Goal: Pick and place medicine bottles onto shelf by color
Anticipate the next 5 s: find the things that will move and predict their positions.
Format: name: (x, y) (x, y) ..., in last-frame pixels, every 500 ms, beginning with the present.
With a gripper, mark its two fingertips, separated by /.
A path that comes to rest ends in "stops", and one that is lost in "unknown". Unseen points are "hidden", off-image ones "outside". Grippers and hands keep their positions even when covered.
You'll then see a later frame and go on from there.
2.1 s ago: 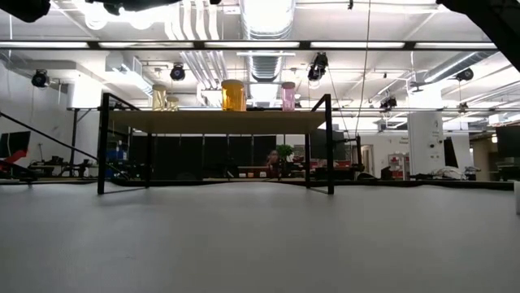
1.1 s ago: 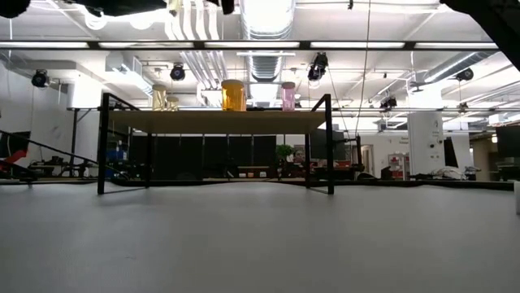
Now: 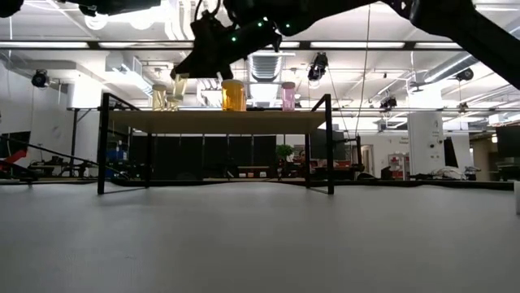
pale yellow medicine bottle: (180, 85) (184, 98) (189, 102) (190, 102) (190, 102) (190, 102) (190, 102) (190, 102) (189, 102) (186, 102) (183, 102)
robot's left gripper: (152, 7)/(160, 5) (152, 7)/(160, 5) (152, 7)/(160, 5) (152, 7)/(160, 5) (157, 12)/(165, 9) (186, 11)/(184, 4) (194, 58)/(194, 58) (194, 83)/(194, 83) (190, 91)/(190, 91) (185, 93)/(185, 93) (186, 86)/(186, 86)
robot's right gripper: (183, 68)/(186, 72) (184, 83)/(188, 86) (188, 88)/(192, 91) (186, 86)/(193, 90) (229, 56)/(231, 60) (291, 32)/(287, 38) (321, 22)/(317, 27) (328, 32)/(325, 36) (328, 38)/(324, 41) stops

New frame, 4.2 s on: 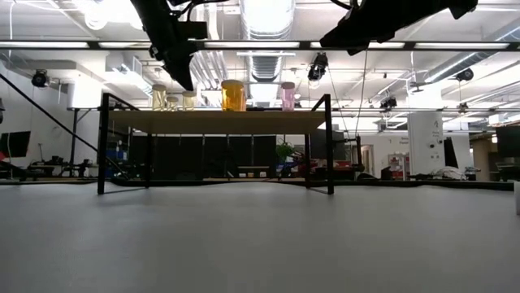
pale yellow medicine bottle: (188, 102) (185, 102) (182, 102) (177, 102) (170, 102) stops
robot's left gripper: (188, 93)/(188, 93) (183, 93)/(183, 93) (185, 90)/(185, 90) (179, 93)/(179, 93) (169, 92)/(169, 92) (169, 91)/(169, 91) (176, 80)/(176, 80) outside outside outside outside
robot's right gripper: (327, 38)/(324, 41) (327, 38)/(324, 41) (327, 38)/(324, 41) (328, 39)/(325, 42) (328, 39)/(325, 42) (328, 39)/(325, 42) (328, 39)/(325, 42) (344, 45)/(340, 49) outside outside/(517, 55) outside

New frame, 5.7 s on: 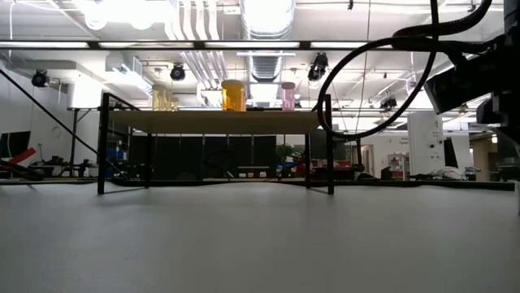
light purple medicine bottle: (518, 199) (436, 96) (344, 13) hidden hidden hidden hidden (313, 10) (314, 10) (314, 8) hidden
robot's left gripper: outside outside outside outside outside outside (311, 4)/outside (306, 28)/(311, 20) (307, 28)/(311, 20) (308, 25)/(312, 16) (277, 7)/outside
robot's right gripper: outside (437, 97)/(428, 103) outside outside outside outside outside outside outside outside outside

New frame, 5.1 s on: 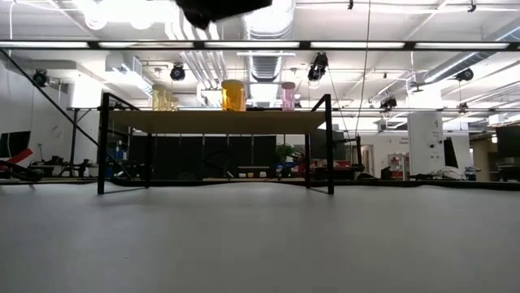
light purple medicine bottle: hidden (290, 11) (285, 76) (282, 96) (286, 99) stops
robot's left gripper: (270, 0)/outside outside outside outside stops
robot's right gripper: outside outside (278, 69)/(277, 72) (280, 80)/(278, 82) (286, 87)/(285, 88) (286, 89)/(285, 91) (285, 90)/(285, 92) (284, 93)/(284, 94) (285, 93)/(285, 96) (290, 58)/(290, 65) outside

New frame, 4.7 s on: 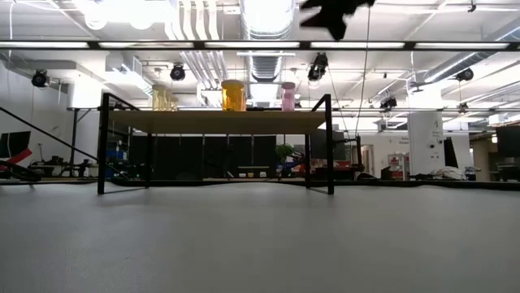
robot's right gripper: (300, 11)/(300, 25) outside outside outside outside outside (369, 4)/(369, 6) outside outside stops

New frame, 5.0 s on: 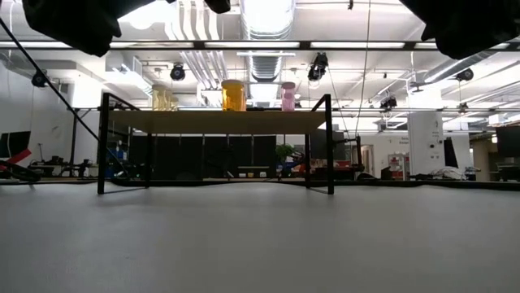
robot's right gripper: outside outside outside outside outside outside outside outside outside outside (274, 37)/(272, 39)

